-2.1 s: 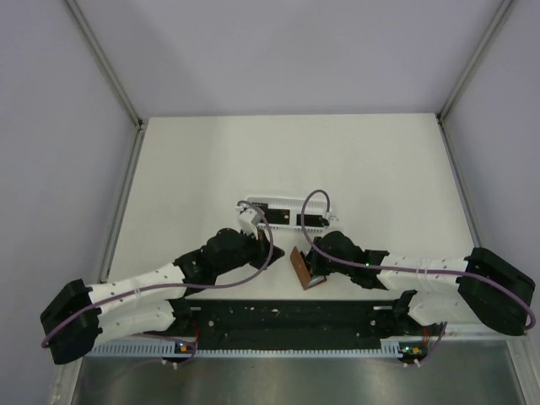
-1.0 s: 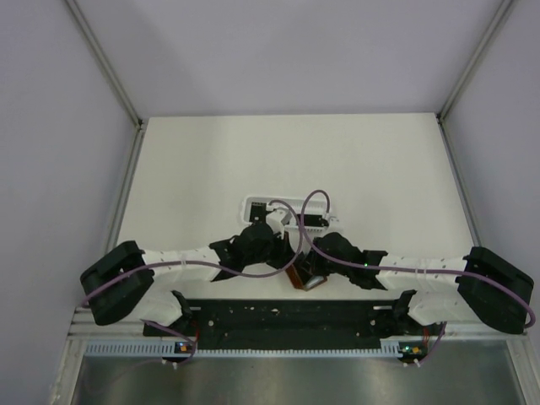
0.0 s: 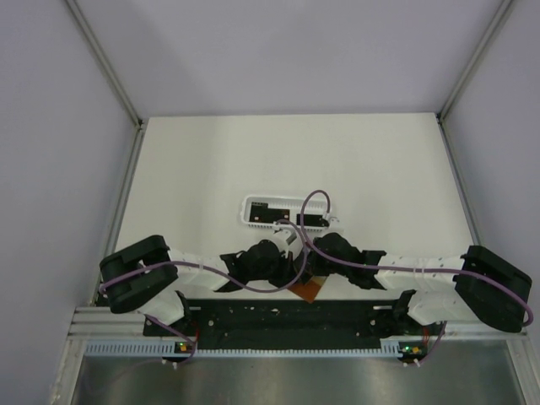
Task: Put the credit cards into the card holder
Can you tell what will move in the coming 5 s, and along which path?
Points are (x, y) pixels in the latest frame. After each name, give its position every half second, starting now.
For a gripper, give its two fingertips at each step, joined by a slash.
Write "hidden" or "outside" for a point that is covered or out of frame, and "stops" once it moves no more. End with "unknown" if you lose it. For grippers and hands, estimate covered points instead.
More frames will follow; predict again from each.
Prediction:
black credit card: (305, 265) (316, 265) (327, 262) (323, 264) (319, 266) (316, 265) (317, 265) (321, 267) (330, 270) (339, 273) (339, 274)
robot's left gripper: (300, 280)/(300, 280) (293, 273)/(293, 273) (289, 270)/(289, 270) (290, 270)/(290, 270) (291, 270)/(291, 270) (302, 270)/(302, 270) (311, 276)/(311, 276) (312, 277)/(312, 277) (316, 277)/(316, 277) stops
robot's right gripper: (303, 264)/(303, 264) (315, 263)/(315, 263) (326, 259)/(326, 259) (324, 263)/(324, 263) (318, 262)/(318, 262) (315, 261)/(315, 261) (316, 262)/(316, 262) (320, 263)/(320, 263) (329, 265)/(329, 265) (337, 270)/(337, 270) (338, 270)/(338, 270)

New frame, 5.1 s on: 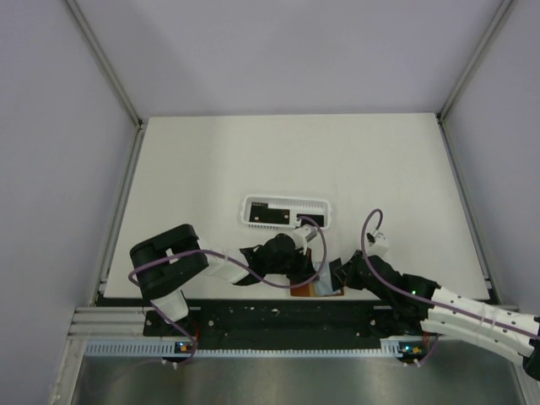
brown leather card holder: (316, 280) (316, 280) (314, 281) (310, 281) (307, 281) (308, 278) (304, 279) (303, 281) (297, 283) (301, 283) (306, 281)
black credit card: (339, 274) (337, 273) (333, 275) (330, 276) (324, 277) (321, 277) (313, 277) (301, 278) (301, 278) (309, 274) (317, 271)
robot's left gripper: (317, 277)/(317, 277) (317, 277)/(317, 277) (315, 278)/(315, 278) (312, 277)/(312, 277) (309, 277)/(309, 277) (308, 272)/(308, 272) (294, 274)/(294, 274) (282, 265)/(282, 265) (286, 278)/(286, 278) (288, 282)/(288, 282) (297, 285)/(297, 285)
robot's right gripper: (336, 271)/(336, 271) (330, 271)/(330, 271) (325, 272)/(325, 272) (322, 273)/(322, 273) (317, 273)/(317, 273) (312, 273)/(312, 273) (307, 273)/(307, 273) (298, 275)/(298, 275) (296, 275)/(296, 275) (299, 273)/(299, 273) (312, 268)/(312, 268)

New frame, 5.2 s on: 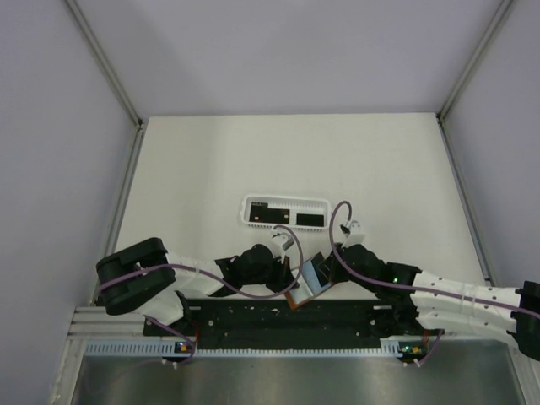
robot's left gripper: (297, 285)/(297, 285) (297, 282)/(297, 282) (298, 277)/(298, 277) (297, 273)/(297, 273) (306, 268)/(306, 268) (305, 275)/(305, 275) (303, 280)/(303, 280) stops
robot's right gripper: (319, 265)/(319, 265) (323, 269)/(323, 269) (317, 268)/(317, 268) (311, 269)/(311, 269) (311, 270)/(311, 270) (312, 270)/(312, 270) (314, 271)/(314, 271) (326, 270)/(326, 270) (330, 270)/(330, 270) (326, 268)/(326, 268) (322, 272)/(322, 272)

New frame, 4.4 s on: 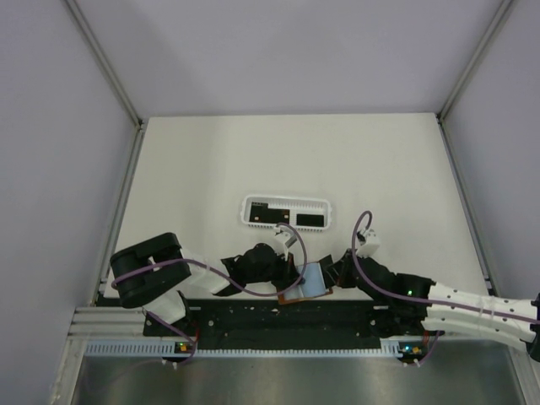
brown leather card holder: (305, 283) (305, 283) (302, 284) (299, 286) (296, 287) (291, 287) (289, 287) (286, 289) stops
black credit card: (329, 272) (326, 276) (322, 277) (319, 278) (315, 280) (307, 281) (297, 283) (288, 287) (289, 288) (288, 287) (285, 284)
robot's left gripper: (303, 281)/(303, 281) (303, 281)/(303, 281) (303, 281)/(303, 281) (303, 281)/(303, 281) (295, 284)/(295, 284) (290, 280)/(290, 280) (284, 269)/(284, 269) (276, 266)/(276, 266) (277, 275)/(277, 275) (274, 281)/(274, 281) (268, 284)/(268, 284)
robot's right gripper: (327, 267)/(327, 267) (322, 272)/(322, 272) (321, 272)/(321, 272) (313, 274)/(313, 274) (310, 277)/(310, 277) (301, 275)/(301, 275) (290, 280)/(290, 280) (281, 284)/(281, 284) (279, 286)/(279, 286) (281, 286)/(281, 286) (282, 281)/(282, 281)

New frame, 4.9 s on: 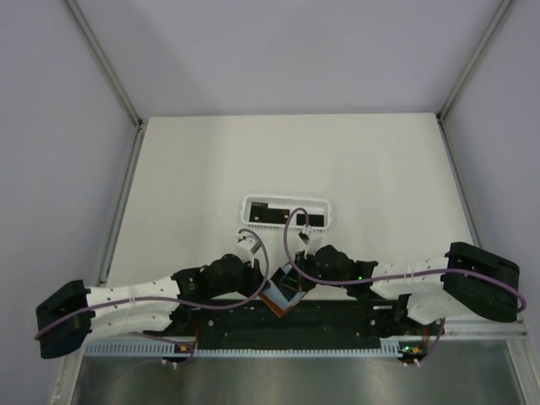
brown leather card holder: (284, 289) (282, 291) (286, 281) (289, 271) stops
black credit card: (285, 283) (285, 285) (291, 275) (297, 266) (298, 266) (299, 268) (299, 271) (298, 272) (297, 272) (296, 271) (294, 269)
robot's left gripper: (269, 284)/(269, 284) (263, 285)/(263, 285) (262, 277)/(262, 277) (270, 273)/(270, 273) (280, 273)/(280, 273) (282, 276)/(282, 276) (279, 277)/(279, 277) (270, 278)/(270, 278) stops
robot's right gripper: (282, 280)/(282, 280) (282, 283)/(282, 283) (290, 269)/(290, 269) (295, 261)/(295, 261) (295, 261)/(295, 261) (296, 263)/(296, 263) (298, 268)/(298, 268) (298, 269)/(298, 269) (296, 269)/(296, 269) (293, 267)/(293, 267) (292, 264)/(292, 264)

